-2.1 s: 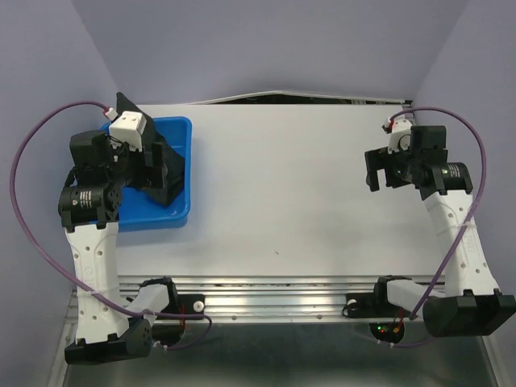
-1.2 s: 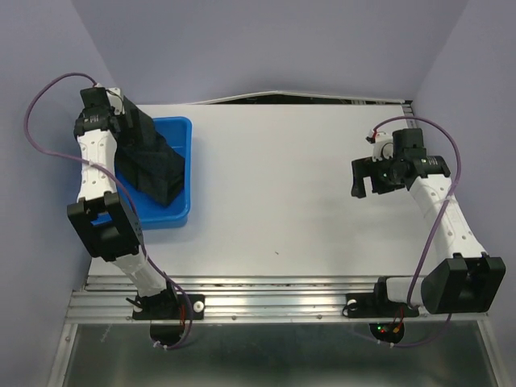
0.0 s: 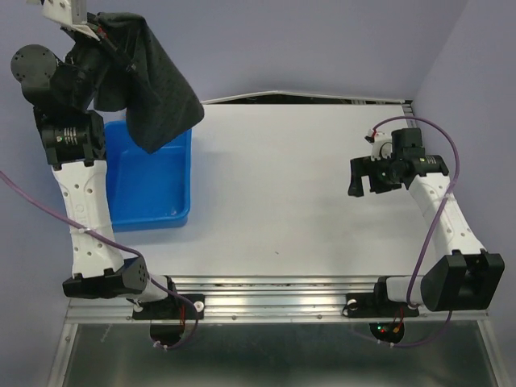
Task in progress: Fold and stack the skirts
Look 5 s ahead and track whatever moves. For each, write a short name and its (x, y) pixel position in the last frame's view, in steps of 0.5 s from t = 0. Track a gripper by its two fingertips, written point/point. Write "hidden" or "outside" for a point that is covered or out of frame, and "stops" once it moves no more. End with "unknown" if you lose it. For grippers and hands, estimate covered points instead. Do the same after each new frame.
dark dotted skirt: (148, 84) (242, 119) (286, 191) (289, 213) (285, 221) (284, 222) (283, 225) (281, 228) (282, 227) (306, 202) (314, 203)
robot's left gripper: (141, 17)/(141, 17) (261, 73)/(261, 73) (301, 170)/(301, 170) (287, 255)/(287, 255) (273, 263)/(273, 263) (270, 264)/(270, 264) (269, 269)/(269, 269) (270, 273)/(270, 273) (269, 273)/(269, 273) (276, 217)/(276, 217) (273, 203)/(274, 207)
robot's right gripper: (349, 192)/(373, 187) (349, 189)/(374, 185) (347, 189)/(370, 183) (340, 174)/(361, 169) (310, 186)/(326, 179) (258, 180)/(270, 169) (240, 225)/(248, 210) (235, 245)/(242, 230) (245, 227)/(245, 227) (330, 157)/(330, 157) (346, 177)/(346, 177)

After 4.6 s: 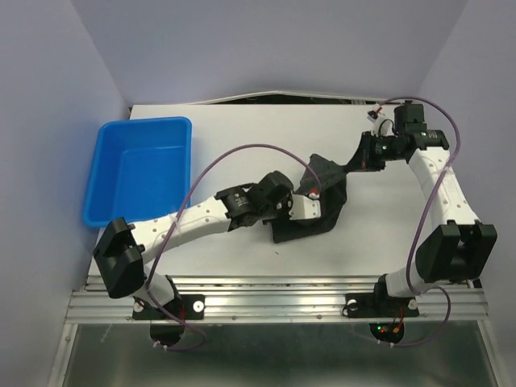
dark dotted skirt: (313, 202) (315, 203) (316, 203) (317, 203) (318, 203) (320, 195) (319, 165) (314, 138) (308, 180) (302, 206) (296, 198)
robot's left gripper: (280, 208)/(280, 208) (272, 207)/(273, 212) (264, 214)/(267, 220) (254, 213)/(260, 225) (245, 214)/(251, 224) (247, 218)/(247, 218) (239, 123)/(239, 123) (223, 109)/(223, 109) (200, 144)/(200, 144) (239, 148)/(239, 148) (214, 111)/(234, 122)
robot's right gripper: (344, 168)/(344, 168) (345, 175)/(345, 175) (342, 172)/(342, 172) (342, 166)/(342, 166) (344, 165)/(344, 165) (345, 158)/(345, 158) (390, 108)/(390, 108) (408, 104)/(408, 104) (420, 138)/(420, 138) (373, 147)/(379, 152) (365, 136)/(381, 145)

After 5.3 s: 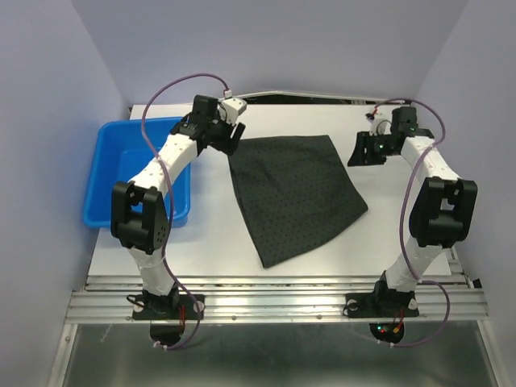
dark dotted skirt: (294, 193) (294, 193) (294, 193) (293, 193) (293, 193) (293, 193) (291, 188) (294, 186) (302, 189) (305, 205) (305, 206)
robot's left gripper: (223, 139)/(237, 148) (251, 206)/(261, 218) (255, 209)/(264, 223) (248, 201)/(256, 209) (282, 228)/(282, 250) (272, 255)/(273, 266) (259, 248)/(259, 248) (255, 242)/(255, 242) (254, 235)/(254, 235) (256, 251)/(253, 267) (271, 173)/(276, 180)
robot's right gripper: (349, 164)/(359, 164) (359, 199)/(373, 194) (353, 220)/(367, 214) (351, 215)/(366, 209) (349, 214)/(362, 211) (357, 210)/(372, 206) (349, 208)/(356, 204) (350, 214)/(350, 214) (366, 222)/(366, 222) (365, 225)/(376, 215) (348, 174)/(356, 173)

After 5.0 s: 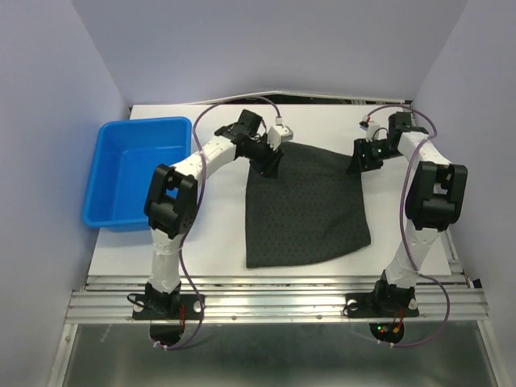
dark dotted skirt: (305, 206) (305, 208) (300, 230) (299, 234) (299, 234) (299, 234) (298, 234) (294, 227) (281, 185) (282, 189) (281, 200)
robot's left gripper: (272, 169)/(278, 176) (270, 154)/(276, 158) (256, 191)/(260, 195) (254, 149)/(259, 157) (250, 166)/(255, 173) (248, 165)/(252, 171) (245, 164)/(249, 169) (245, 159)/(245, 159) (239, 120)/(239, 120) (226, 154)/(226, 154) (227, 196)/(227, 196)
robot's right gripper: (347, 172)/(356, 171) (343, 156)/(351, 155) (339, 176)/(344, 174) (338, 172)/(346, 168) (339, 176)/(345, 172) (336, 177)/(342, 172) (336, 179)/(339, 177) (335, 176)/(335, 176) (336, 142)/(336, 142) (332, 168)/(332, 168) (330, 190)/(330, 190)

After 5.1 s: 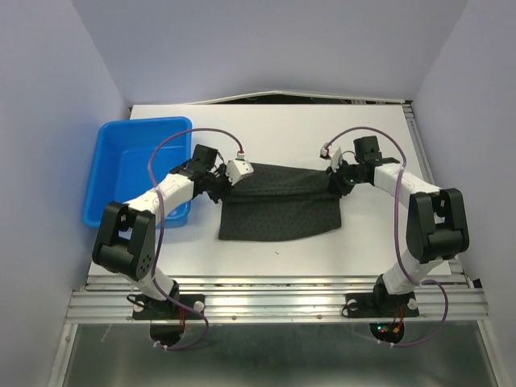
robot's left gripper: (228, 193)/(228, 193) (226, 174)/(226, 174) (223, 222)/(226, 233) (226, 209)/(231, 223) (235, 221)/(239, 228) (247, 210)/(254, 219) (290, 176)/(298, 186) (316, 177)/(325, 188) (320, 185)/(324, 190) (319, 186)/(321, 189) (323, 193)/(323, 193)
robot's right gripper: (330, 189)/(330, 189) (334, 167)/(334, 167) (330, 223)/(337, 206) (325, 188)/(335, 175) (320, 198)/(328, 192) (314, 156)/(326, 151) (347, 176)/(349, 178) (338, 182)/(344, 187) (336, 186)/(339, 189) stops

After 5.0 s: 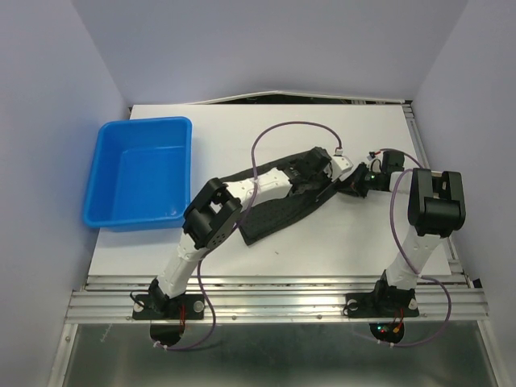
robot's left gripper: (323, 193)/(323, 193) (323, 196)/(323, 196) (323, 203)/(323, 203) (325, 204)/(325, 204) (326, 205)/(326, 205) (319, 205)/(323, 212) (260, 230)/(263, 238) (251, 237)/(254, 245) (256, 235)/(258, 242) (255, 239)/(255, 239) (255, 246)/(255, 246)
robot's right gripper: (336, 189)/(336, 189) (336, 189)/(336, 189) (335, 188)/(338, 191) (338, 188)/(346, 197) (337, 186)/(348, 199) (337, 191)/(338, 191) stops

